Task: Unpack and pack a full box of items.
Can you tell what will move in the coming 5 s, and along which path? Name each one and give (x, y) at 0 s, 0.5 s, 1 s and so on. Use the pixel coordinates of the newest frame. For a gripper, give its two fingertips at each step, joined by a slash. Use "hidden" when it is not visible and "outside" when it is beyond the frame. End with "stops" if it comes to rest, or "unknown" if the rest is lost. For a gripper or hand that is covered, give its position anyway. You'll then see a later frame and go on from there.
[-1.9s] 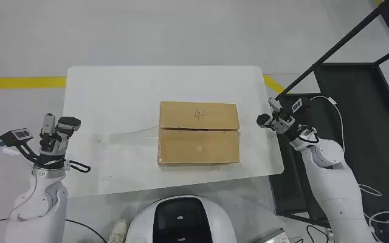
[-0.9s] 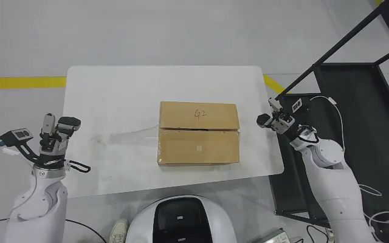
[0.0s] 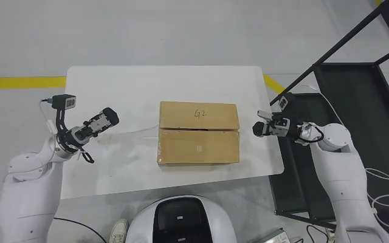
robot's right gripper: (259, 111)/(252, 127) (255, 113)/(250, 128) (251, 129)/(245, 137) (247, 131)/(243, 138) (240, 134)/(237, 139) (238, 136)/(233, 142) (238, 154)/(232, 152) (230, 183)/(229, 171) (221, 207)/(223, 188) (208, 199)/(219, 181) (206, 191)/(218, 176)

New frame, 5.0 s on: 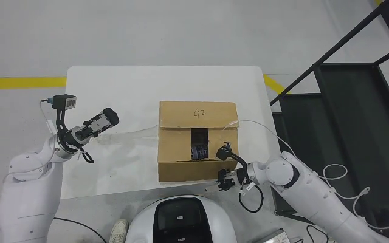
robot's left gripper: (119, 112)/(106, 121) (120, 113)/(107, 121) (152, 142)/(144, 154) (157, 142)/(153, 153) (166, 137)/(166, 136) (169, 127)/(169, 120) (173, 135)/(173, 129) (173, 111)/(170, 99) (177, 92)/(176, 76) (177, 92)/(176, 76) (178, 74)/(183, 52)
robot's right gripper: (206, 191)/(218, 176) (230, 186)/(224, 180) (264, 146)/(242, 156) stops

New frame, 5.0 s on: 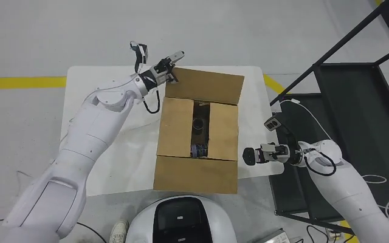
robot's left gripper: (178, 74)/(183, 52) (173, 82)/(187, 63) (167, 91)/(184, 75) (162, 79)/(168, 60) (152, 85)/(136, 70) (133, 104)/(122, 99) (131, 106)/(121, 102) (132, 111)/(127, 108) (126, 104)/(116, 101) (126, 95)/(104, 92) (141, 116)/(138, 107)
robot's right gripper: (264, 146)/(241, 156) (264, 146)/(241, 156) (264, 146)/(241, 156) (264, 146)/(241, 156) (233, 151)/(222, 159) (199, 141)/(202, 149) (199, 141)/(202, 149) (185, 133)/(197, 144) (168, 147)/(177, 153) (129, 161)/(148, 159) (131, 162)/(149, 159)

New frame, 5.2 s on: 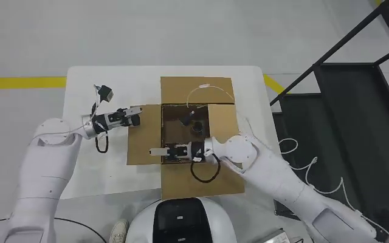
spray can with red cap: (202, 152) (202, 152) (202, 152) (202, 152) (202, 152) (202, 152) (202, 152) (202, 152) (203, 152) (205, 149) (208, 147)
robot's left gripper: (140, 118)/(140, 109) (150, 125)/(160, 119) (152, 114)/(155, 112) (175, 108)/(183, 107) (196, 109)/(212, 105) (197, 112)/(213, 106) (207, 115)/(223, 105) (220, 107)/(229, 96) (230, 115)/(240, 107) (214, 113)/(220, 111) (201, 123)/(206, 126)
robot's right gripper: (151, 152)/(162, 151) (195, 141)/(195, 144) (208, 136)/(205, 141) (233, 134)/(224, 141) (237, 136)/(227, 144) (232, 138)/(224, 146) (224, 153)/(219, 158) (210, 168)/(210, 170) (218, 157)/(217, 160) (245, 133)/(237, 140) (268, 120)/(247, 124)

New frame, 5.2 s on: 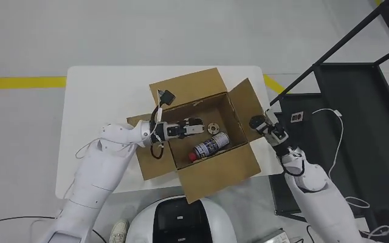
cardboard box: (203, 132) (201, 133) (199, 133) (188, 132) (181, 132) stops
dark metal sleeve: (196, 125) (196, 125) (195, 126) (185, 126) (179, 125) stops
spray can with red cap: (209, 146) (207, 147) (206, 148) (194, 149) (185, 148) stops
round metal flange: (213, 128) (212, 129) (211, 130) (202, 132) (195, 132) (195, 132) (195, 132) (195, 132) hidden hidden hidden
robot's left gripper: (198, 126)/(203, 129) (188, 124)/(191, 129) (159, 101)/(156, 104) (140, 96)/(133, 97) (128, 94)/(120, 94) (104, 97)/(100, 96) (96, 96)/(91, 93) (91, 93)/(75, 85) stops
robot's right gripper: (270, 110)/(251, 116) (253, 105)/(255, 117) (239, 115)/(248, 127) (222, 125)/(232, 135) (216, 122)/(226, 131) (190, 130)/(214, 121) (176, 134)/(204, 120) (176, 134)/(204, 120) (166, 133)/(195, 117) (166, 133)/(195, 116) (162, 130)/(191, 116)

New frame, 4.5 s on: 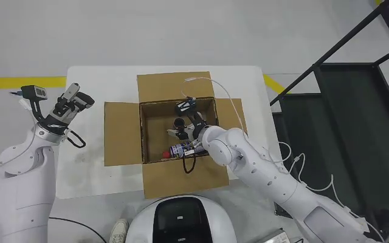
dark metal sleeve: (179, 125) (179, 125) (179, 125) (179, 125) (182, 125) (191, 126) (200, 127) (229, 115) (258, 103) hidden hidden
robot's right gripper: (166, 133)/(195, 116) (162, 130)/(191, 116) (161, 128)/(189, 117) (168, 124)/(180, 121) (170, 122)/(180, 119) (190, 119)/(200, 115) (193, 119)/(204, 115) (205, 114)/(215, 111) (255, 95)/(264, 98) (258, 95)/(267, 99) (256, 100)/(264, 104)

